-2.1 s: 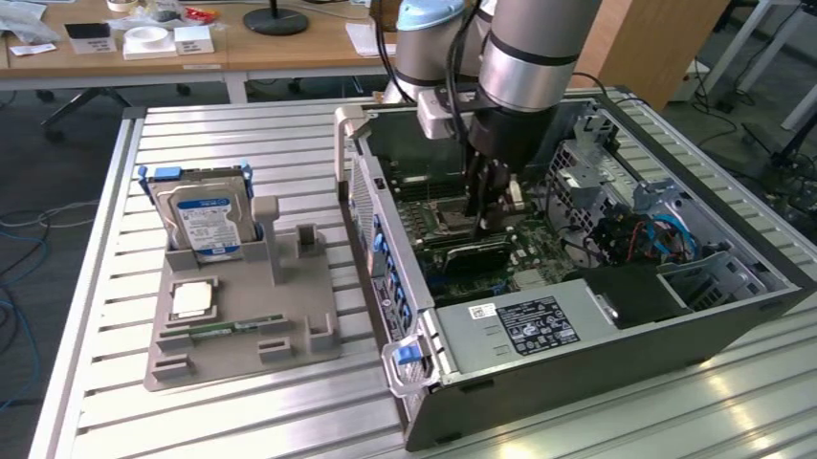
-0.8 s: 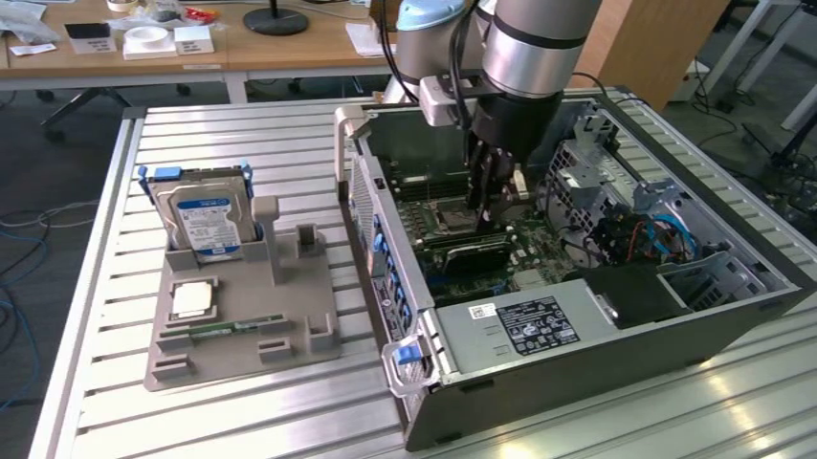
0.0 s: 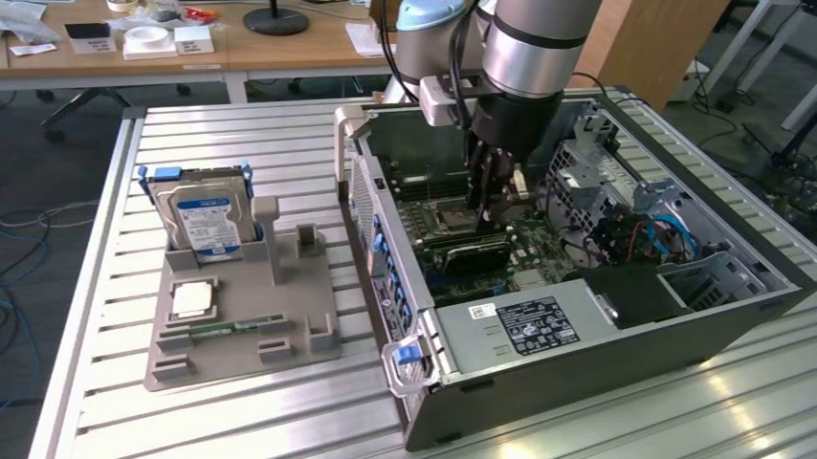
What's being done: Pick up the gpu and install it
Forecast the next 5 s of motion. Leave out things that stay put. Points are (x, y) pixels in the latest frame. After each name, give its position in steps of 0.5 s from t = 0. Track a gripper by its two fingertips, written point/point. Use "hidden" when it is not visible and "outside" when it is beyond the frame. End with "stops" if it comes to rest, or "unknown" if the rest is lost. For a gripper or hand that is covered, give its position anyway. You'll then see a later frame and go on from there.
gripper: (473, 208)/(482, 227) (473, 208)/(482, 227) (474, 211)/(480, 225) (477, 216)/(478, 219) (477, 218)/(477, 218) (477, 217)/(477, 218) (475, 214)/(475, 214) (472, 215)/(473, 216) (471, 220)/(471, 220) stops

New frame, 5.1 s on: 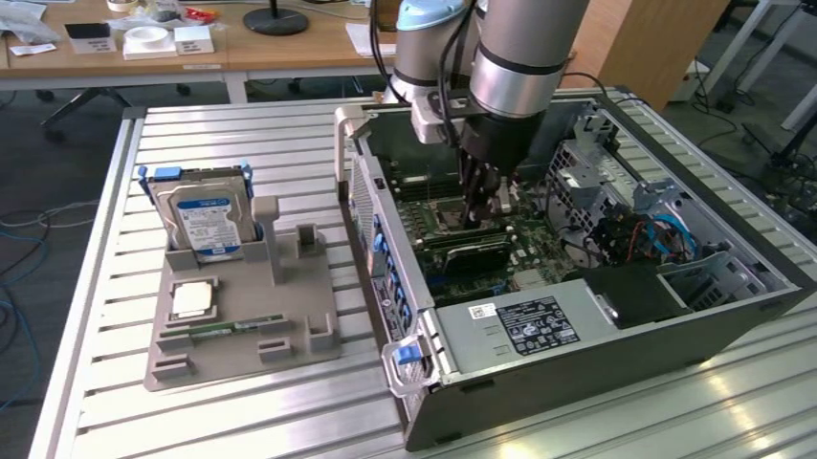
gripper: (468, 225)/(469, 226) (468, 227)/(469, 228) (468, 231)/(468, 231) (467, 234)/(467, 235) (467, 236)/(467, 236) stops

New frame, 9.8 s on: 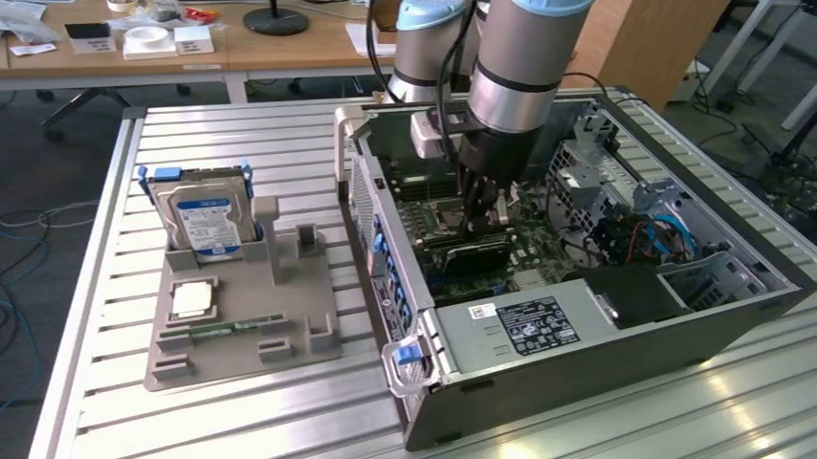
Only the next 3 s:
gripper: (467, 235)/(467, 236) (469, 229)/(469, 229) (471, 222)/(471, 222) (472, 217)/(473, 218) (474, 213)/(474, 213) stops

